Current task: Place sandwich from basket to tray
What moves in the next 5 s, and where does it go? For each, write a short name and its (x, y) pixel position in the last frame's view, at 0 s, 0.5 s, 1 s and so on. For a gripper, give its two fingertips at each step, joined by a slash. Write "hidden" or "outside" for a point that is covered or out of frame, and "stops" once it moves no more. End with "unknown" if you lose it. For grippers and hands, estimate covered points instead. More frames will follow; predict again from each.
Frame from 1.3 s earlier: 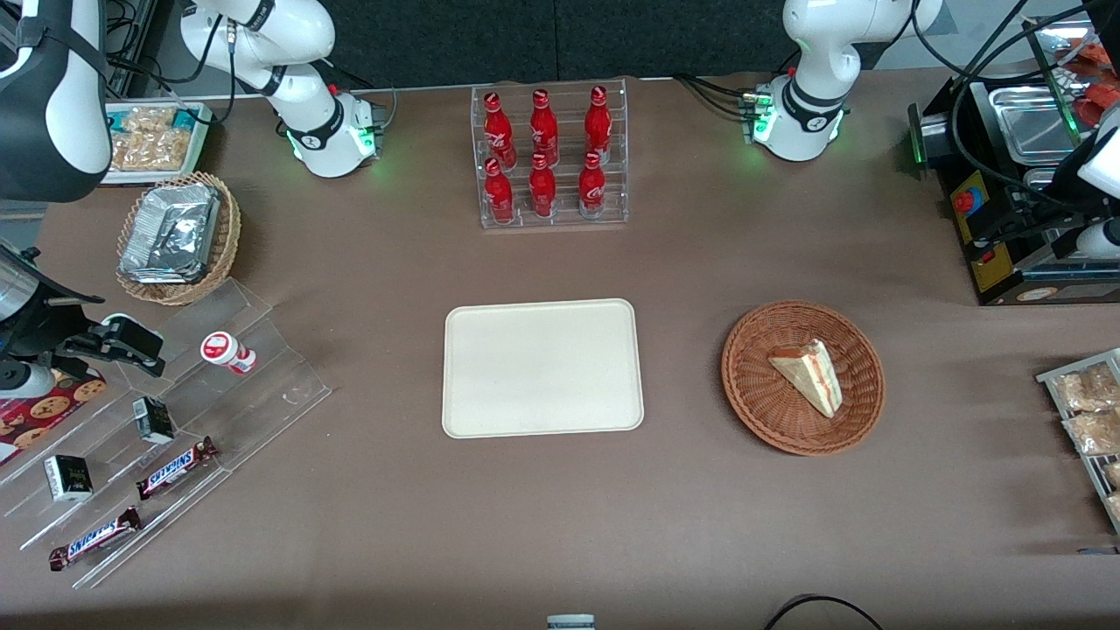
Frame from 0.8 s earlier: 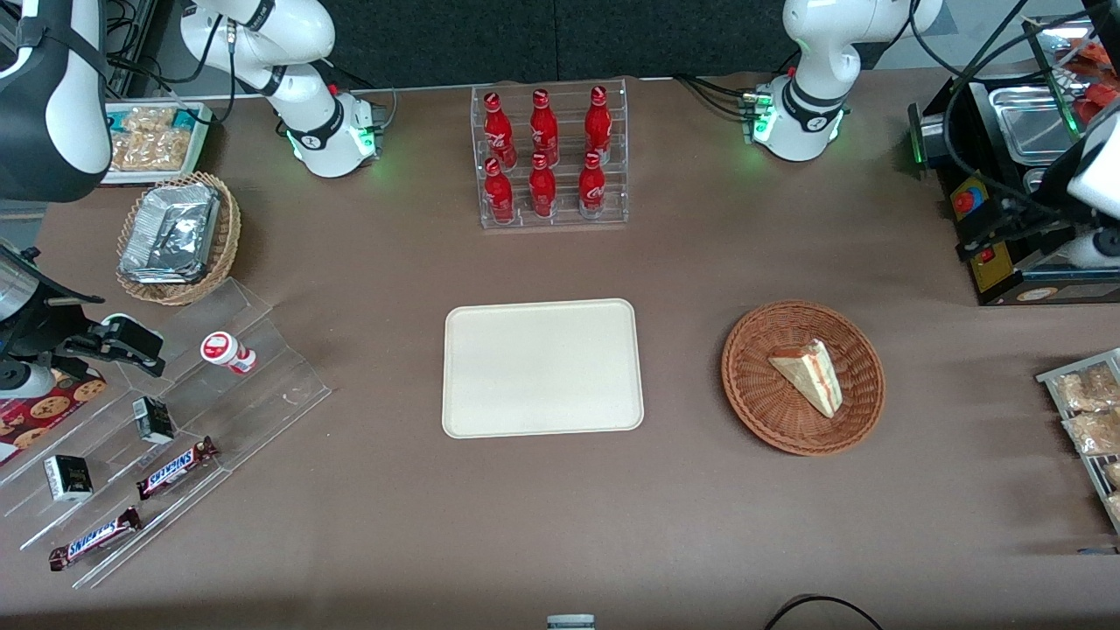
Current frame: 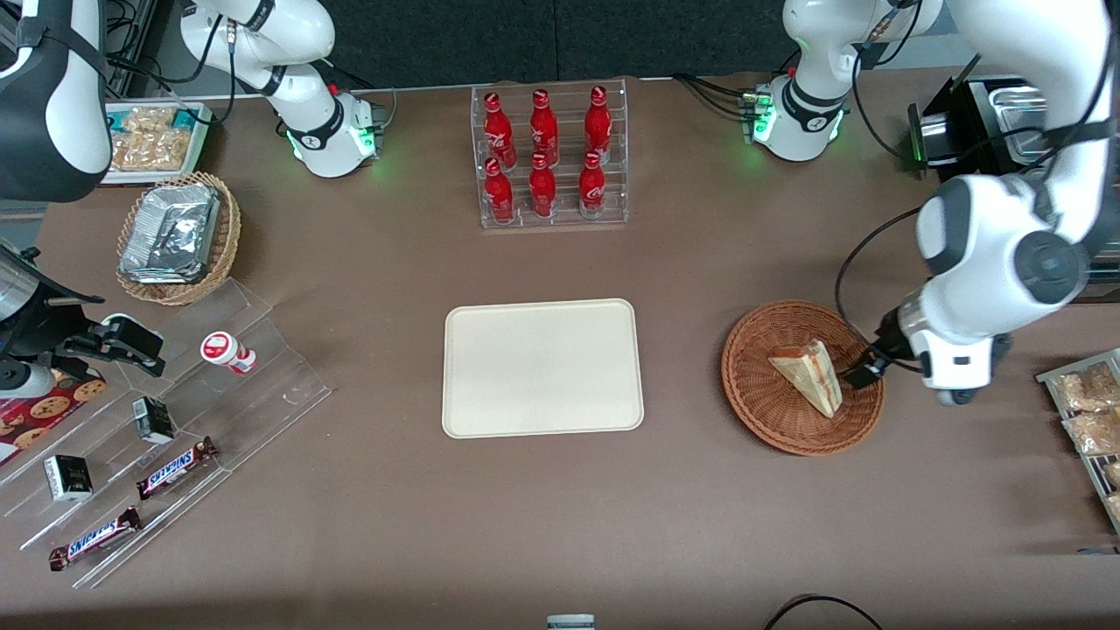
wrapped triangular sandwich: (810, 374) (811, 377) (812, 379) (801, 386) (693, 393) (585, 379) (556, 374) (545, 371) stops
right gripper: (851, 371)/(857, 385) (829, 376)/(844, 380) (808, 380)/(831, 376) (793, 386)/(816, 378) (680, 385)/(707, 382) (570, 381)/(600, 380) (549, 378)/(587, 378) (549, 377)/(595, 375) (647, 373)/(693, 382) (788, 356)/(826, 378) (858, 303)/(880, 325)

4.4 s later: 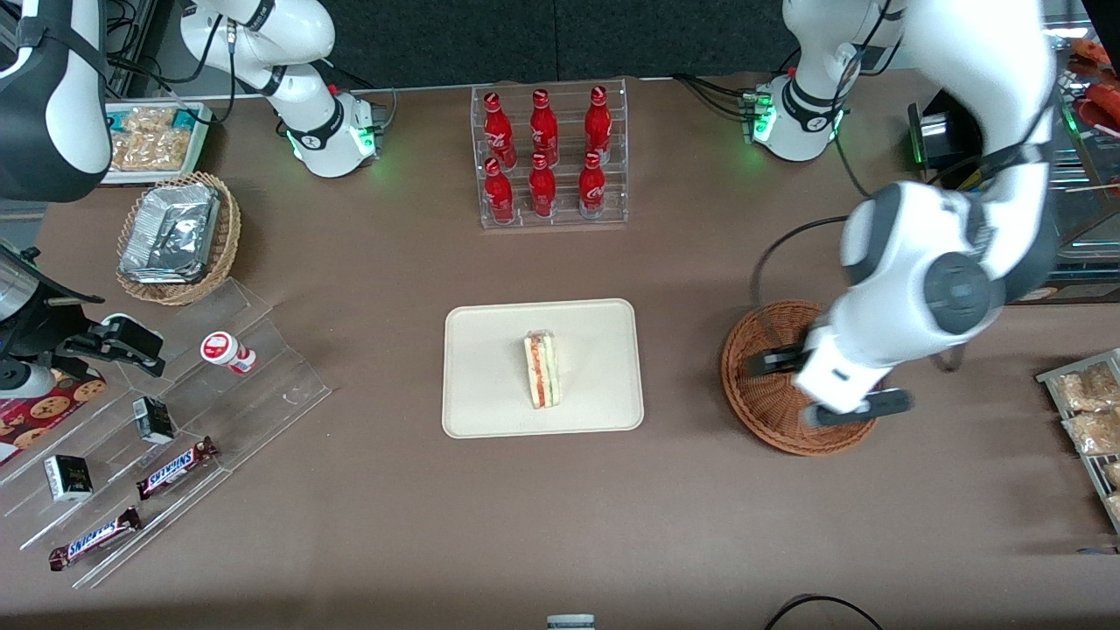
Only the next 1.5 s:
right gripper: (770, 369)/(812, 392) (840, 317)/(866, 339) (909, 264)/(921, 286) (977, 214)/(973, 234)

